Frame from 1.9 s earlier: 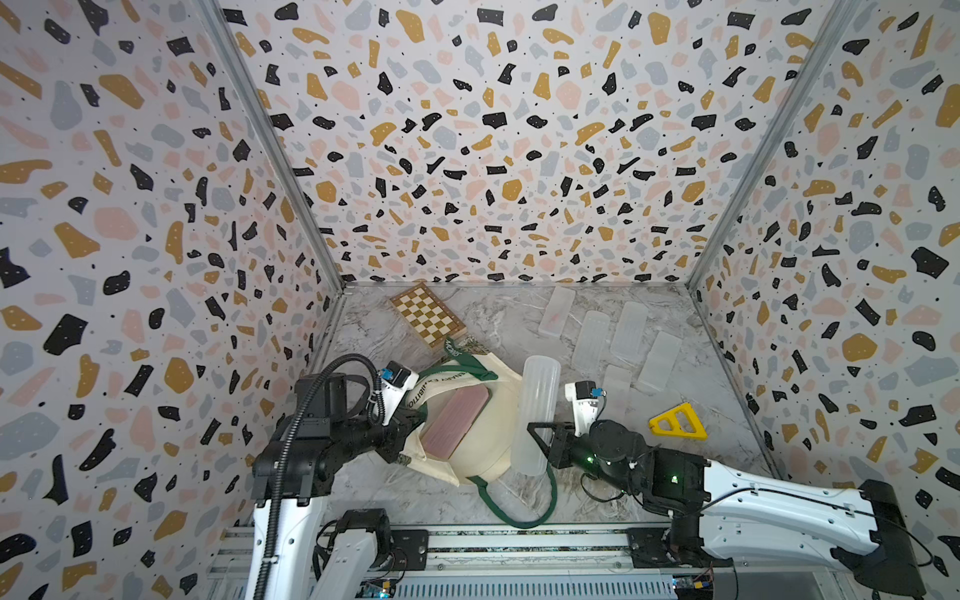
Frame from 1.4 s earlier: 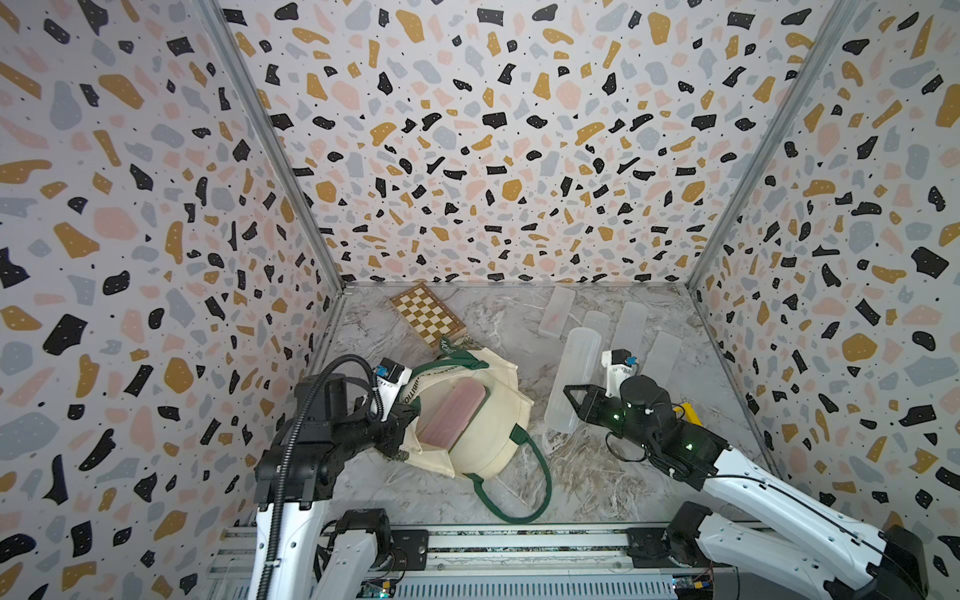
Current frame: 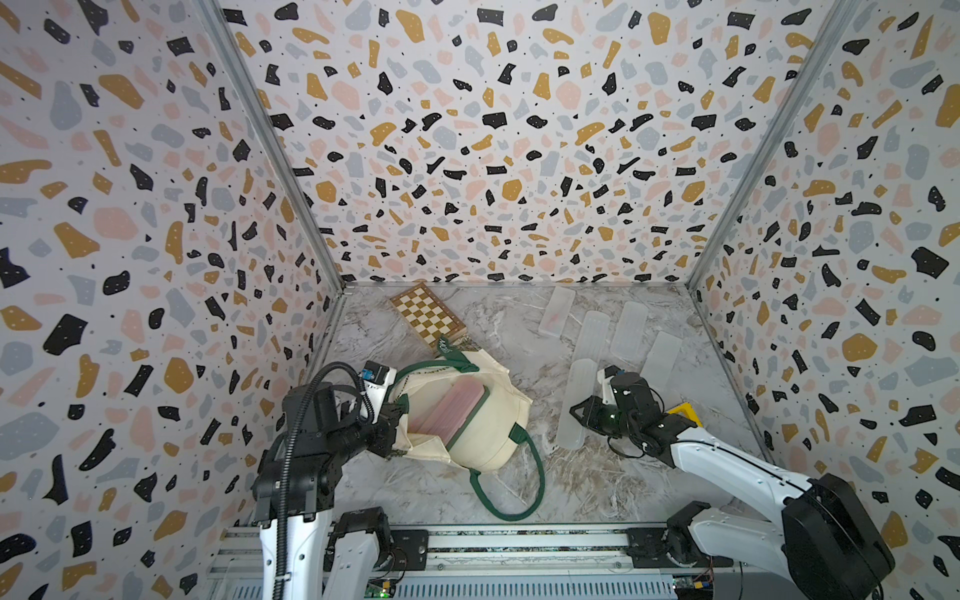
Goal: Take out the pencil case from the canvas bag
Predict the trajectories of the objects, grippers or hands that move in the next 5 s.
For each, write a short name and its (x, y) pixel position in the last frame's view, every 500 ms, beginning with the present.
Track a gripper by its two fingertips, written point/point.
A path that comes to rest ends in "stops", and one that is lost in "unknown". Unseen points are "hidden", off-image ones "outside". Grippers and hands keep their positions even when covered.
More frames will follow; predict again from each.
robot's left gripper: (403, 406)/(403, 406) (404, 405)/(404, 405) (404, 405)/(404, 405) (405, 405)/(405, 406) (404, 405)/(404, 406) (401, 404)/(401, 404) (405, 392)/(406, 392) stops
robot's right gripper: (570, 411)/(576, 414) (568, 419)/(573, 422) (567, 420)/(576, 425) (564, 417)/(583, 427) (557, 399)/(585, 411) (549, 394)/(579, 402) (522, 382)/(551, 378) (491, 401)/(518, 383) (454, 435)/(481, 407) (447, 447)/(476, 422) (457, 443)/(485, 422)

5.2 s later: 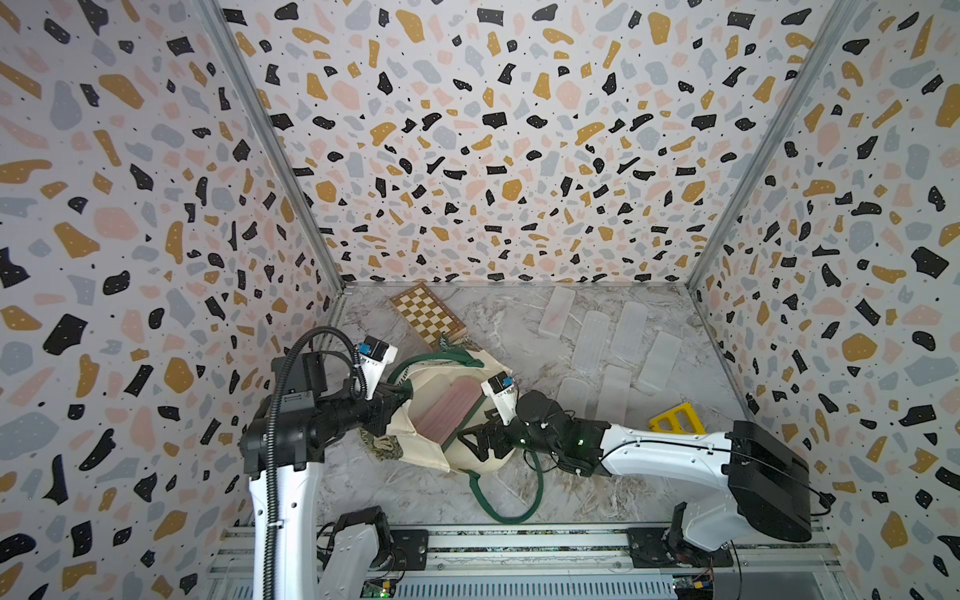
robot's left gripper: (410, 391)/(410, 391) (411, 392)/(411, 392) (413, 399)/(413, 399) (417, 407)/(417, 407) stops
robot's right gripper: (458, 436)/(485, 417) (445, 453)/(475, 433) (449, 441)/(479, 433) (443, 424)/(471, 426) (442, 423)/(469, 428) (438, 422)/(459, 428) (451, 416)/(464, 417) (477, 422)/(493, 421) (460, 437)/(477, 437) (446, 439)/(462, 440) (449, 431)/(461, 434)

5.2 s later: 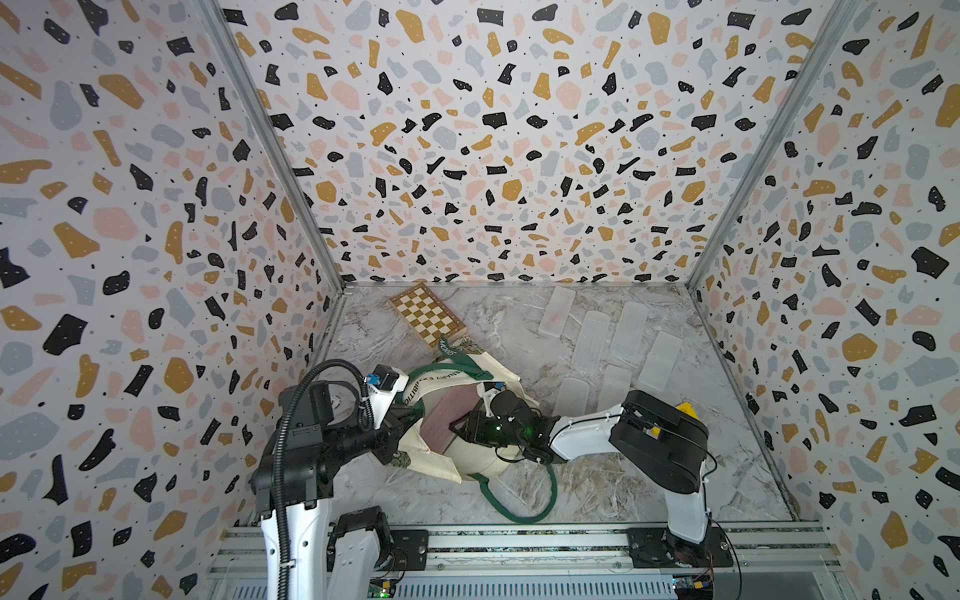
pink pencil case: (449, 417) (447, 416) (442, 412) (435, 417) (429, 424) (435, 426) (449, 429) (465, 429) (478, 427) (475, 427) (470, 419)
dark green pencil case: hidden hidden (445, 418) (440, 422) (434, 426) hidden hidden (454, 426) (474, 420) (476, 419) (459, 424)
cream canvas bag with green handles: (462, 418) (461, 418) (457, 417) (452, 420) (443, 423) (442, 423) (452, 423) (462, 422) (471, 419) (470, 419) (458, 421)
robot's left gripper: (422, 411)/(422, 411) (424, 412)/(424, 412) (428, 418)/(428, 418) (420, 427)/(421, 427) (415, 438)/(415, 438) (421, 441)/(421, 441) (418, 432)/(418, 432) (408, 411)/(408, 411) (408, 400)/(408, 400) (406, 397)/(406, 397) (397, 392)/(397, 392)
robot's right gripper: (450, 426)/(461, 429) (446, 421)/(458, 425) (428, 407)/(439, 411) (433, 412)/(444, 415) (424, 412)/(436, 416) (419, 407)/(424, 409) (453, 411)/(458, 412) (470, 414)/(475, 413) (485, 410)/(490, 408) (485, 416)/(489, 414) (450, 425)/(455, 422)

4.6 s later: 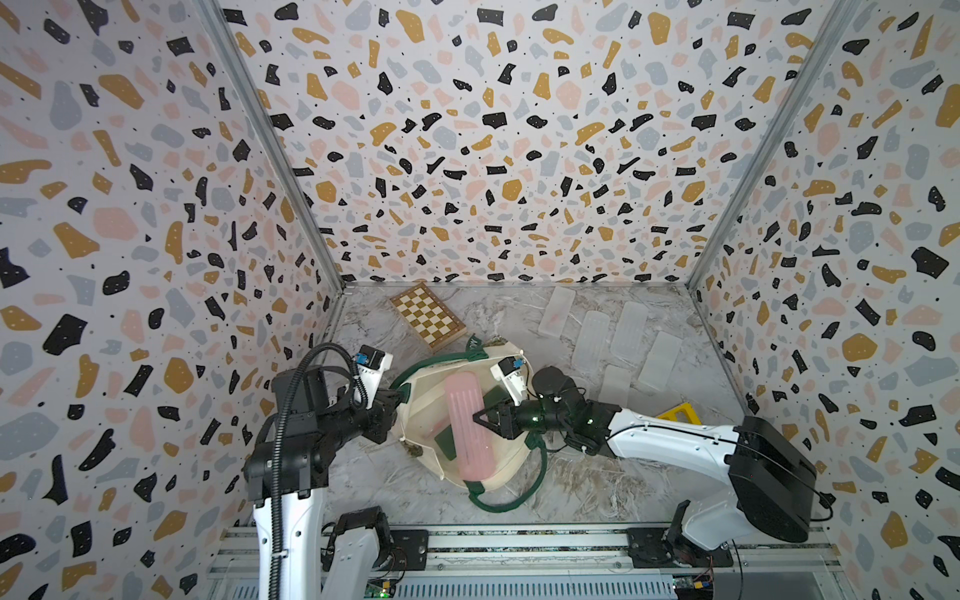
pink pencil case: (470, 426) (470, 416) (475, 403) (495, 380) (515, 357) (532, 348) (544, 349) (540, 365) (540, 374) (537, 381) (538, 383)
dark green pencil case: (471, 421) (455, 425) (442, 426) (441, 421) stops
cream canvas bag with green handles: (466, 420) (454, 421) (445, 420) (441, 414) (438, 409) stops
robot's left gripper: (402, 393)/(403, 393) (395, 393)/(396, 393) (390, 395)/(390, 395) (380, 394)/(380, 394) stops
robot's right gripper: (473, 419)/(478, 417) (453, 421)/(458, 418) (476, 400)/(481, 398) (494, 382)/(498, 380) (518, 352)/(522, 352) (541, 338)/(545, 339) (549, 343)/(553, 345) (545, 357)/(550, 360) (545, 366)/(550, 370) (543, 372)/(549, 376) (540, 370)/(556, 381)

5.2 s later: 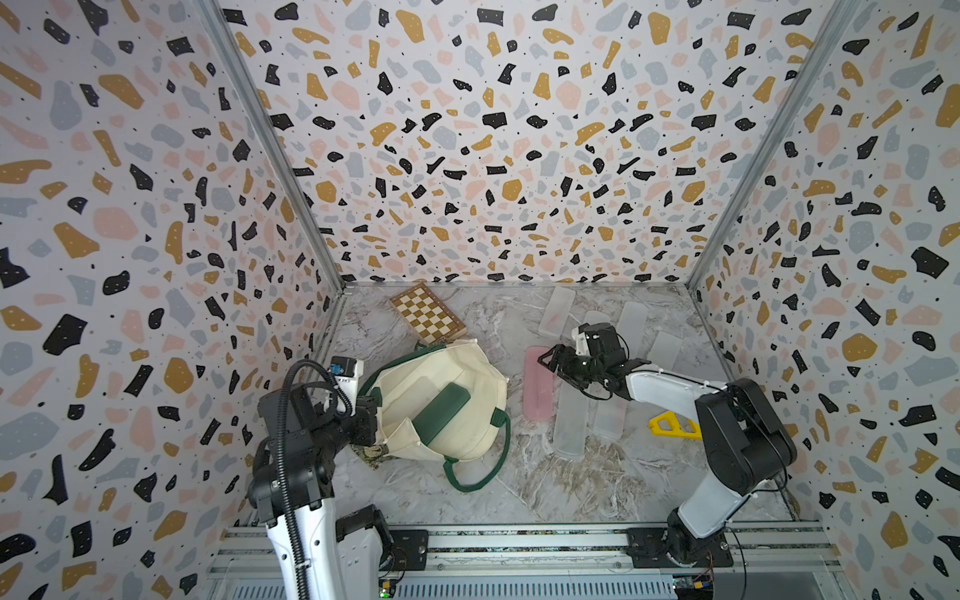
cream canvas bag with green handles: (438, 403) (438, 403) (440, 406) (444, 408) (446, 409) (446, 410) (448, 411) (452, 413) stops
robot's left gripper: (376, 397)/(376, 397) (380, 396)/(380, 396) (383, 398)/(383, 398) (385, 400)/(385, 400) (387, 401)/(387, 401) (388, 402)/(388, 402) (391, 400)/(391, 400) (402, 409)/(402, 409) (408, 414)/(408, 414) stops
robot's right gripper: (538, 360)/(556, 373) (535, 351)/(558, 362) (526, 360)/(551, 360) (487, 397)/(510, 377) (452, 436)/(476, 403) (453, 444)/(478, 413) (440, 455)/(466, 424) (432, 453)/(464, 433) (435, 438)/(467, 439) (428, 433)/(457, 442) (426, 427)/(450, 440)

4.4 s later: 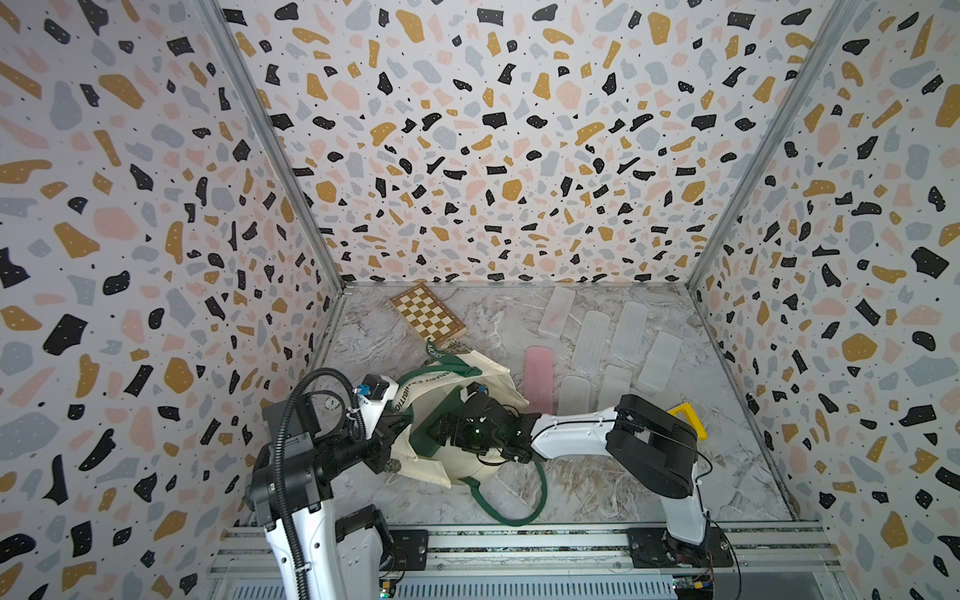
dark green pencil case: (438, 421) (437, 420) (437, 419) (432, 418) (428, 415) (430, 413) (440, 411) (456, 412) (474, 405) (498, 390) (528, 360)
cream canvas bag with green handles: (458, 417) (456, 416) (455, 416) (450, 415) (447, 413) (449, 412) (451, 414) (449, 411) (447, 409) stops
robot's left gripper: (410, 415)/(410, 415) (410, 415)/(410, 415) (410, 415)/(410, 415) (410, 416)/(410, 416) (411, 416)/(411, 416) (412, 417)/(412, 417) (410, 413)/(410, 413) (402, 404)/(402, 404) stops
robot's right gripper: (427, 431)/(456, 440) (427, 428)/(452, 441) (425, 416)/(445, 429) (422, 411)/(439, 423) (417, 416)/(428, 422) (422, 418)/(428, 421) (434, 416)/(441, 414) (451, 420)/(459, 416) (469, 412)/(477, 408) (494, 397)/(502, 395) (522, 368)/(530, 367)

